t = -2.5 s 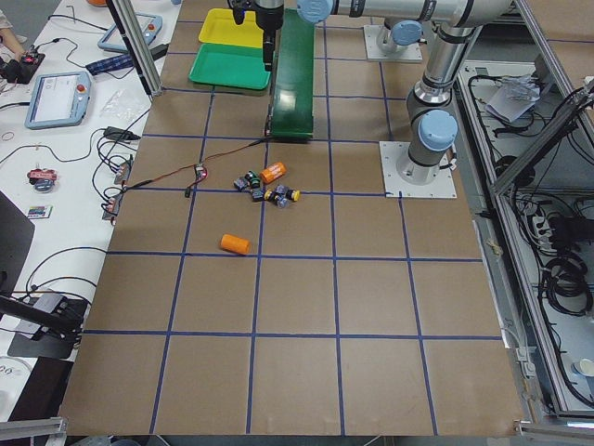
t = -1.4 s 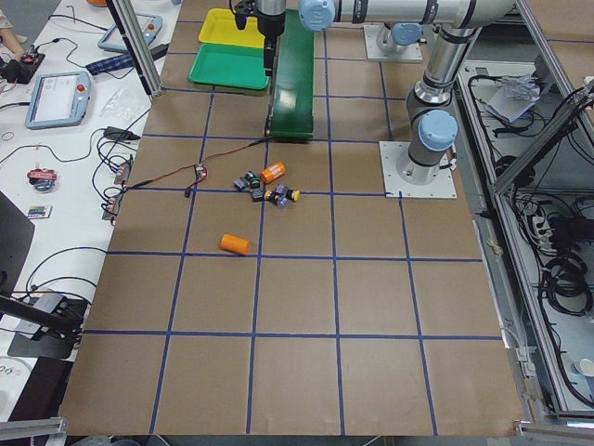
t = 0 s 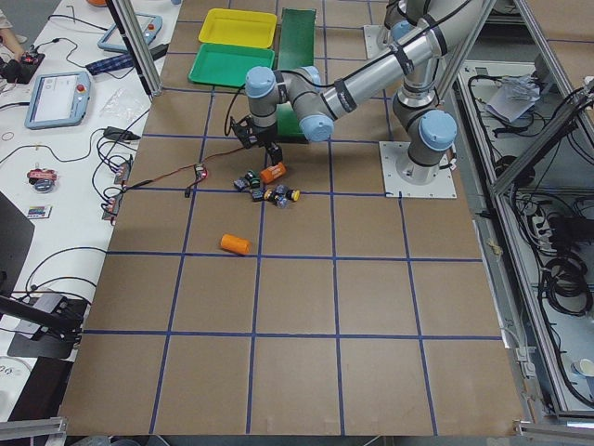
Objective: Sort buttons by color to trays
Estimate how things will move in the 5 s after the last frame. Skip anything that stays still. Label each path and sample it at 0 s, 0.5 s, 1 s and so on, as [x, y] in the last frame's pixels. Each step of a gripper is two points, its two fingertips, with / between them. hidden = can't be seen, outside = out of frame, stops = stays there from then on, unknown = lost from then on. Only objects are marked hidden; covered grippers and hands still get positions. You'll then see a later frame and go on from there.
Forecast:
orange cylinder with white print: [273, 173] [273, 173] [277, 162] [283, 143] [289, 124] [293, 114] [295, 114] [296, 113] [297, 108] [297, 104] [297, 100]
robot's left gripper: [275, 164]/[263, 147] [283, 174]/[268, 160] [274, 180]/[264, 169] [273, 166]/[265, 158] [292, 127]/[280, 122] [300, 114]/[288, 114] [302, 117]/[288, 118] [304, 115]/[280, 115] [292, 139]/[271, 128] [275, 186]/[263, 166] [254, 228]/[252, 204]

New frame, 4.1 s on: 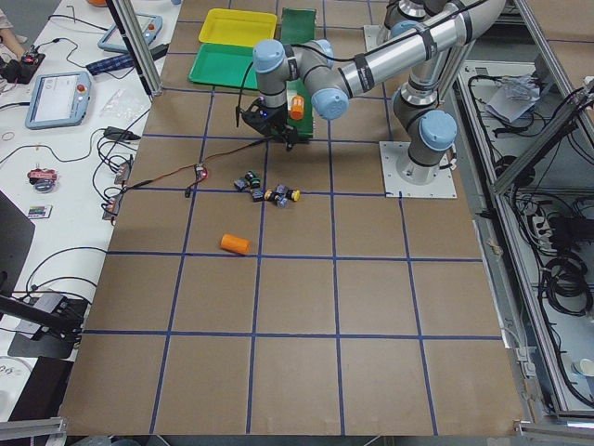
orange cylinder with white print: [297, 107] [297, 103] [297, 100] [297, 96] [297, 92] [298, 88] [298, 85] hidden hidden [299, 74] hidden
plain orange cylinder: [235, 244] [235, 244] [235, 244] [235, 243] [236, 237] [238, 231] [243, 204] [255, 137] [273, 120] [287, 110] [289, 109]
robot's left gripper: [289, 149]/[270, 136] [272, 195]/[261, 174] [251, 234]/[250, 209] [230, 256]/[241, 232] [230, 258]/[244, 236] [234, 248]/[241, 236] [236, 219]/[242, 207] [248, 145]/[258, 136] [276, 112]/[288, 106] [282, 113]/[294, 111] [288, 114]/[301, 112]

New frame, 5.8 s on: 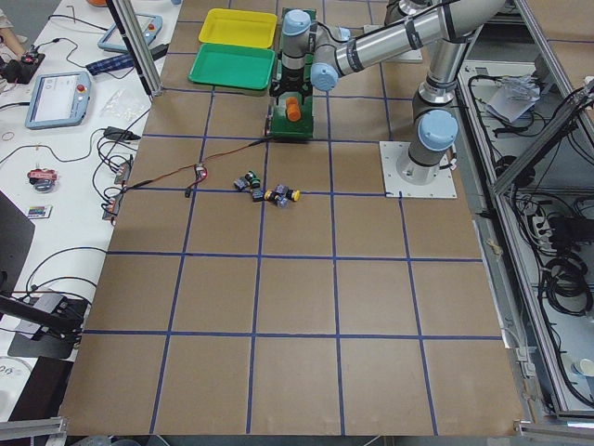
orange cylinder with white print: hidden hidden hidden [299, 54] [299, 51] [300, 48] [300, 45] [300, 42] [301, 40] hidden hidden
plain orange cylinder: [292, 109] [292, 105] [293, 101] [294, 97] [295, 93] [295, 90] hidden hidden hidden hidden [296, 71]
green push button: [246, 180] [246, 180] [246, 180] [246, 180] [246, 180] [246, 180] [254, 164] [267, 139] [278, 121] [283, 115] [289, 108]
robot's left gripper: [279, 105]/[300, 104] [256, 116]/[279, 108] [245, 148]/[258, 130] [245, 178]/[253, 157] [238, 189]/[251, 171] [243, 190]/[255, 172] [241, 182]/[251, 166] [257, 149]/[262, 132] [287, 124]/[283, 108] [297, 114]/[290, 100] [291, 109]/[283, 92]

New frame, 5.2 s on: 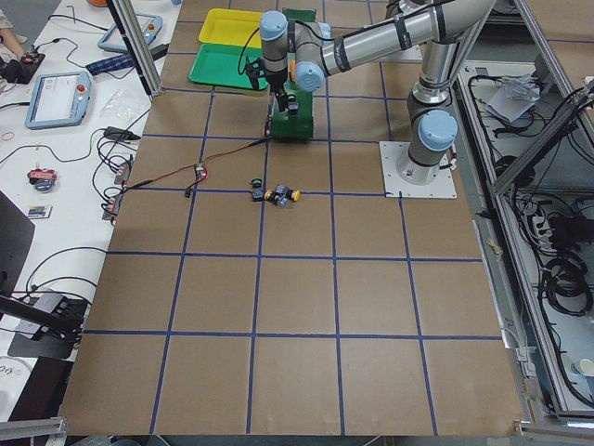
orange cylinder with white print: hidden hidden hidden [301, 24] [301, 22] [301, 19] [302, 17] [302, 15] [302, 12] [303, 10] [303, 7]
plain orange cylinder: [296, 71] [296, 68] [296, 65] [296, 62] [296, 58] [297, 55] [297, 52] [297, 49] [297, 46] hidden hidden
green push button: [291, 105] [292, 101] [292, 98] [292, 94] [293, 91] [293, 87] [293, 83] [294, 80] [294, 76] hidden hidden
green push button: [257, 190] [257, 190] [257, 190] [257, 190] [257, 190] [257, 190] [257, 187] [258, 181] [259, 174] [266, 155] [279, 124]
robot's left gripper: [282, 111]/[275, 93] [264, 140]/[256, 119] [265, 175]/[256, 156] [260, 192]/[252, 172] [260, 199]/[255, 179] [260, 201]/[257, 180] [259, 200]/[256, 179] [262, 201]/[258, 181] [261, 193]/[258, 176] [273, 147]/[266, 132] [291, 109]/[276, 102]
robot's right gripper: outside outside outside outside outside outside outside outside [285, 4]/outside [284, 18]/[302, 11] [282, 36]/[301, 30]

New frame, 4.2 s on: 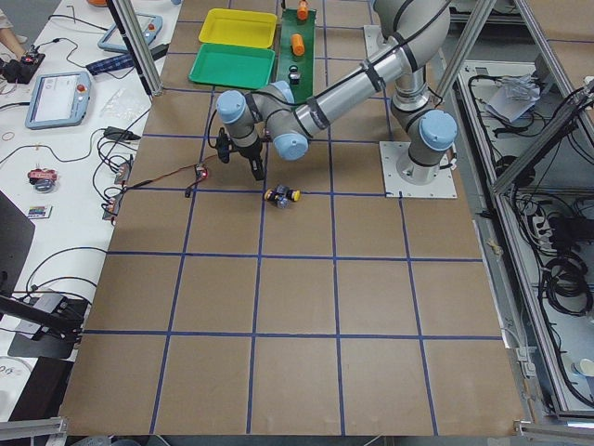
plain orange cylinder: [297, 45] hidden hidden hidden hidden hidden [299, 27] [299, 24] [299, 22] [299, 19] [299, 17]
green push button: [294, 74] hidden hidden hidden hidden hidden [285, 47] [273, 47] [264, 50] [256, 53] [250, 57]
green push button: [259, 171] [272, 140] [285, 109] [289, 101] [290, 100] [290, 99] hidden [291, 91] [291, 89] [291, 86] [291, 82]
robot's left gripper: [263, 176]/[260, 159] [282, 125]/[270, 114] [297, 104]/[280, 100] [299, 104]/[282, 103] [299, 100]/[277, 97] [290, 124]/[271, 114] [283, 173]/[266, 158] [281, 208]/[261, 194] [285, 207]/[263, 196] [279, 203]/[259, 190] [281, 204]/[262, 191]
robot's right gripper: [284, 10]/[302, 3] [284, 26]/[303, 19] [281, 44]/[300, 38] [281, 56]/[300, 49] [283, 62]/[301, 55] [286, 65]/[303, 58] [286, 62]/[294, 59] [272, 54]/[281, 52] [254, 57]/[263, 55] [249, 59]/[258, 57] [246, 62]/[254, 61]

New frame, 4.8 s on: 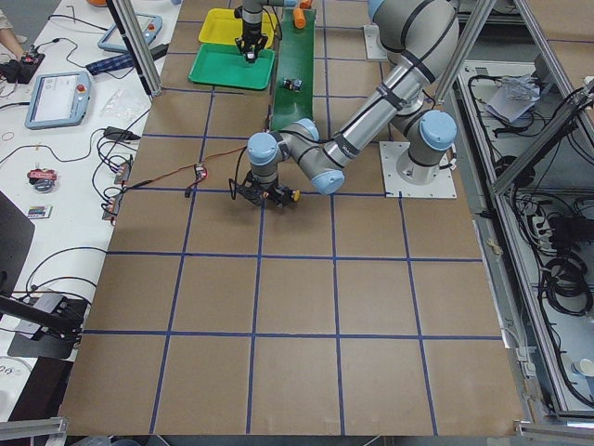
plain orange cylinder: [299, 18] [300, 15] [300, 13] [300, 11] [300, 8] [300, 6] [300, 4] [293, 4] stops
yellow push button: [274, 198] [273, 197] [272, 196] [271, 194] [271, 181] [276, 148] [280, 116] [285, 109] [290, 108] [290, 106] hidden
robot's left gripper: [279, 203]/[260, 190] [282, 204]/[263, 191] [283, 204]/[263, 191] [282, 203]/[265, 191] [271, 193]/[259, 179] [269, 149]/[267, 132] [277, 125]/[281, 110] [284, 119]/[287, 106] [289, 117]/[291, 103] [282, 112]/[285, 96] [272, 145]/[277, 127]
robot's right gripper: [247, 60]/[255, 59] [244, 62]/[256, 61] [242, 53]/[259, 47] [255, 40]/[265, 30] [276, 23]/[281, 11] [283, 27]/[284, 15] [281, 36]/[282, 24] [280, 49]/[281, 37] [284, 58]/[285, 47] [289, 63]/[292, 52] [291, 60]/[292, 55]

